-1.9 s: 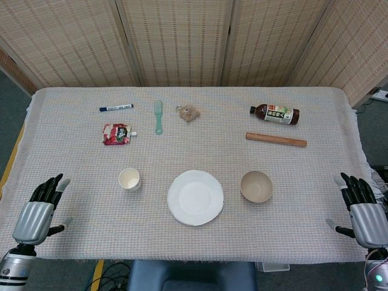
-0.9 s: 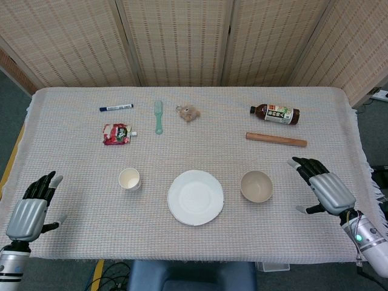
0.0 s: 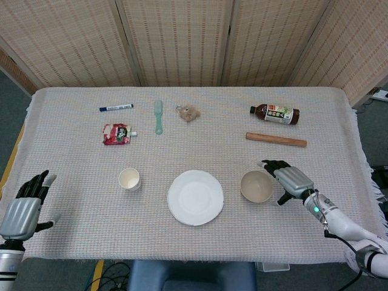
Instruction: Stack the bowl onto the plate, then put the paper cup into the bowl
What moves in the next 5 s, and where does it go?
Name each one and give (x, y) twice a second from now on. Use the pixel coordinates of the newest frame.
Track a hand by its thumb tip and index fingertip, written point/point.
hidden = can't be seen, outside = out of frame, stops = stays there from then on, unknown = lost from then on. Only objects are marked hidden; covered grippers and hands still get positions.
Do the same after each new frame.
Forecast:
beige bowl: (256, 186) (256, 186) (256, 186) (256, 186) (251, 186) (228, 184) (203, 191) (195, 194) (193, 196) (195, 196) (198, 194)
left robot hand: (60, 215)/(56, 175) (55, 216)/(50, 176) (52, 216)/(46, 176) (50, 215)/(44, 176) (47, 216)/(39, 176) (42, 216)/(33, 176) (33, 217)/(23, 178) (25, 220)/(15, 180) (21, 222)/(8, 182) stops
right robot hand: (272, 203)/(258, 164) (265, 204)/(249, 166) (262, 205)/(246, 168) (259, 204)/(244, 169) (255, 203)/(239, 165) (232, 202)/(213, 162) (207, 209)/(187, 170) (198, 211)/(178, 174) (195, 212)/(176, 176) (198, 213)/(177, 177) (199, 213)/(178, 179)

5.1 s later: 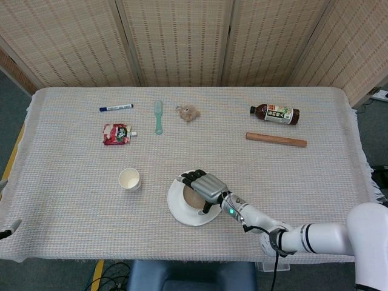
white paper cup: (130, 179) (130, 179) (130, 179) (130, 179) (130, 179) (130, 179) (130, 180) (131, 180) (129, 180) (132, 179) (142, 179)
left robot hand: (20, 221)/(7, 181) (24, 212)/(13, 171) (64, 198)/(65, 157) (104, 202)/(111, 164) (118, 195)/(129, 160) (119, 194)/(133, 164) (120, 192)/(133, 166) (121, 191)/(135, 167) (123, 190)/(137, 166) (125, 190)/(139, 165) (135, 190)/(149, 164)
right robot hand: (199, 213)/(178, 179) (218, 202)/(197, 162) (292, 198)/(286, 148) (330, 217)/(326, 165) (329, 215)/(323, 165) (326, 211)/(319, 161) (325, 209)/(318, 161) (326, 208)/(320, 160) (327, 208)/(322, 160) (324, 211)/(318, 163) (322, 215)/(314, 167)

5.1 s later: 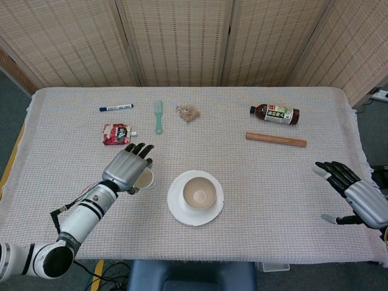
white paper cup: (144, 179) (165, 185) (186, 192) (201, 193) (203, 192) (200, 191) stops
left robot hand: (136, 190)/(150, 164) (156, 196)/(172, 169) (176, 204)/(194, 176) (192, 203)/(211, 178) (194, 201)/(214, 177) (191, 201)/(211, 178) (189, 201)/(209, 178) (189, 202)/(210, 178) (187, 204)/(210, 176) (154, 190)/(170, 156) (102, 183)/(105, 147)
right robot hand: (322, 216)/(313, 168) (324, 218)/(315, 170) (324, 220)/(314, 172) (330, 219)/(320, 171) (333, 217)/(325, 169) (333, 217)/(324, 169) (333, 217)/(325, 168) (335, 216)/(328, 168) (336, 216)/(330, 167) (334, 220)/(331, 171) (346, 210)/(355, 162)

